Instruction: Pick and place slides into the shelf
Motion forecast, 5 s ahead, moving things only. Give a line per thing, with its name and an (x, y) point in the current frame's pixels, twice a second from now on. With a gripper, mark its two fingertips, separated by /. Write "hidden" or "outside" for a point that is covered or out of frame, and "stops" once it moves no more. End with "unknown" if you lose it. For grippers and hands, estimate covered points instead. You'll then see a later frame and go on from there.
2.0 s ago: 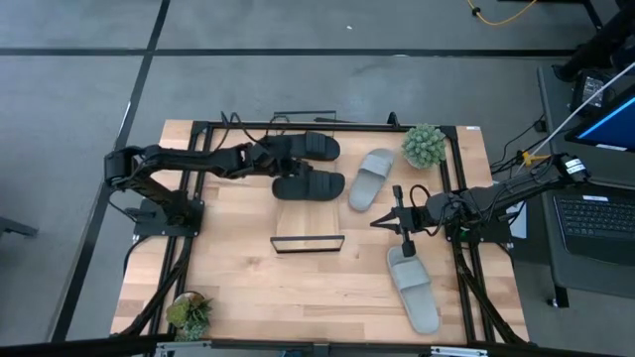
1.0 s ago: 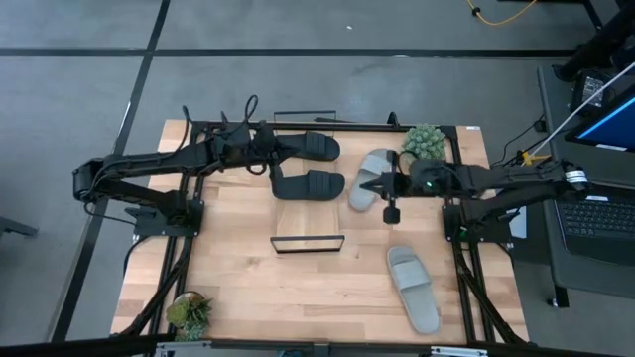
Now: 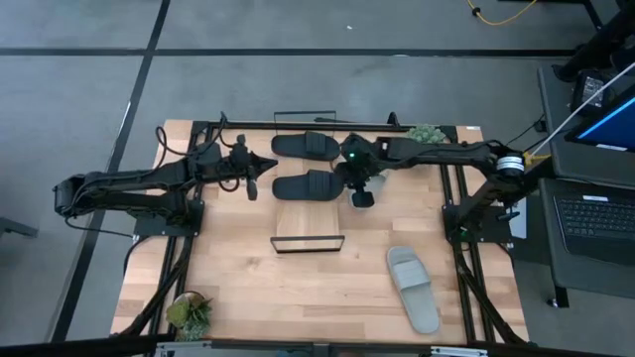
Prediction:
black slide sandal: (309, 185) (309, 185) (309, 185) (309, 185) (309, 186) (309, 186) (306, 183) (304, 178) (304, 173) (305, 169) (305, 167)
robot's right gripper: (340, 188)/(340, 187) (338, 193)/(336, 186) (337, 197)/(335, 189) (336, 202)/(334, 194) (336, 202)/(334, 194) (336, 197)/(335, 192) (332, 194)/(332, 193) (330, 183)/(330, 183) (328, 179)/(328, 179) (329, 175)/(329, 175) (329, 176)/(328, 173)

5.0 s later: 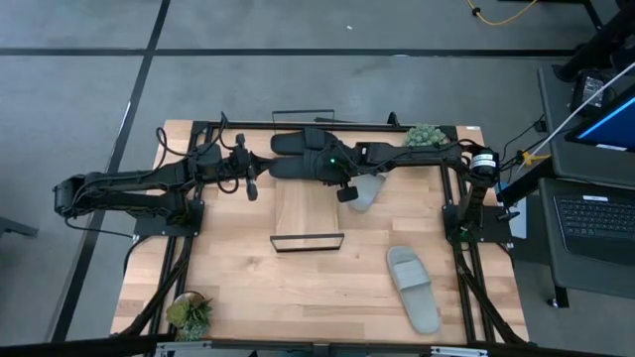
gray slide sandal: (413, 289) (413, 289) (413, 289) (413, 289) (413, 289) (413, 289) (413, 289) (413, 289) (412, 289) (408, 285) (396, 272)
robot's left gripper: (277, 162)/(277, 162) (277, 162)/(277, 162) (277, 162)/(277, 162) (277, 163)/(277, 163) (280, 177)/(280, 177) (281, 188)/(281, 188) stops
robot's right gripper: (329, 176)/(328, 173) (328, 176)/(326, 169) (332, 165)/(332, 163) (364, 182)/(364, 181) (382, 227)/(382, 227) (400, 262)/(400, 262) (412, 275)/(412, 275) (414, 288)/(416, 283) (414, 288)/(418, 276) (411, 283)/(414, 273) (397, 262)/(397, 261)

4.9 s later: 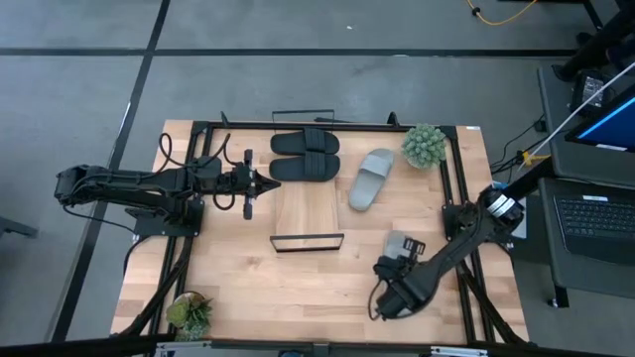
gray slide sandal: (398, 274) (390, 264) (385, 249) stops
robot's right gripper: (399, 265)/(400, 264) (391, 251)/(391, 251) (387, 241)/(389, 238) (378, 243)/(380, 237) (362, 206)/(362, 206) (363, 170)/(363, 170) (372, 153)/(372, 153) (375, 148)/(375, 147) (373, 153)/(373, 152) (372, 152)/(375, 148) (372, 158)/(376, 154)

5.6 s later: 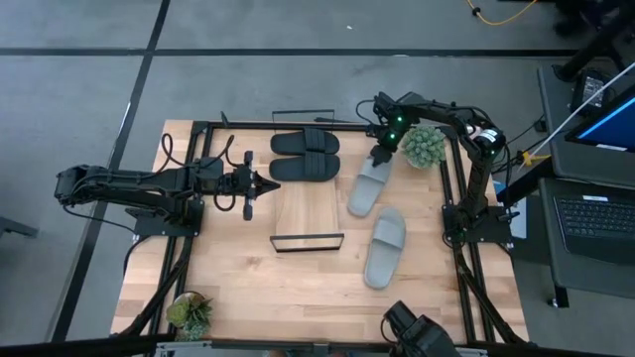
gray slide sandal: (370, 185) (369, 189) (369, 185) (371, 169) (370, 143) (358, 125) (352, 137) (337, 151) (331, 171) (321, 192) (315, 196)
robot's right gripper: (373, 167)/(376, 164) (375, 170)/(376, 169) (377, 169)/(377, 169) (376, 148)/(376, 148) (376, 122)/(376, 122) (368, 114)/(368, 114) (365, 130)/(365, 130) (351, 146)/(351, 146) (339, 173)/(339, 173) (328, 186)/(328, 186) (329, 192)/(329, 192)

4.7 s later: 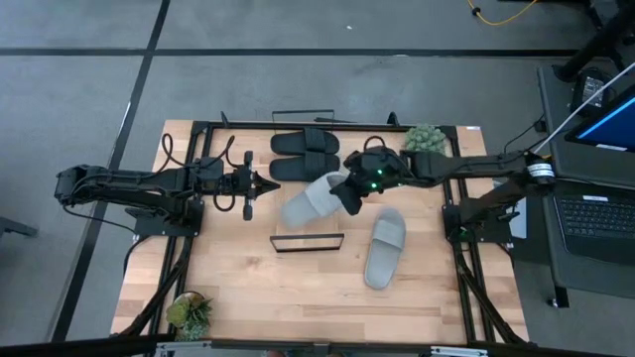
gray slide sandal: (316, 199) (314, 194) (311, 194) (309, 194) stops
robot's right gripper: (331, 191)/(331, 191) (330, 191)/(330, 191) (328, 191)/(328, 191) (323, 186)/(323, 186) (326, 180)/(326, 180) (328, 181)/(329, 181) (324, 182)/(328, 180) (326, 180)/(330, 178) (318, 181)/(320, 177) (333, 198)/(333, 198) (340, 213)/(340, 212)

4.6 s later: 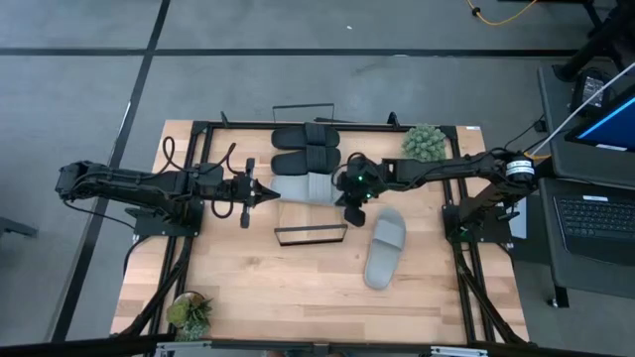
robot's right gripper: (336, 204)/(336, 204) (340, 213)/(340, 213) (340, 202)/(340, 202) (339, 199)/(339, 199) (343, 192)/(343, 192) (351, 185)/(352, 184) (369, 191)/(369, 191) (368, 187)/(369, 187) (374, 189)/(374, 189) (375, 200)/(375, 199) (391, 206)/(391, 205)

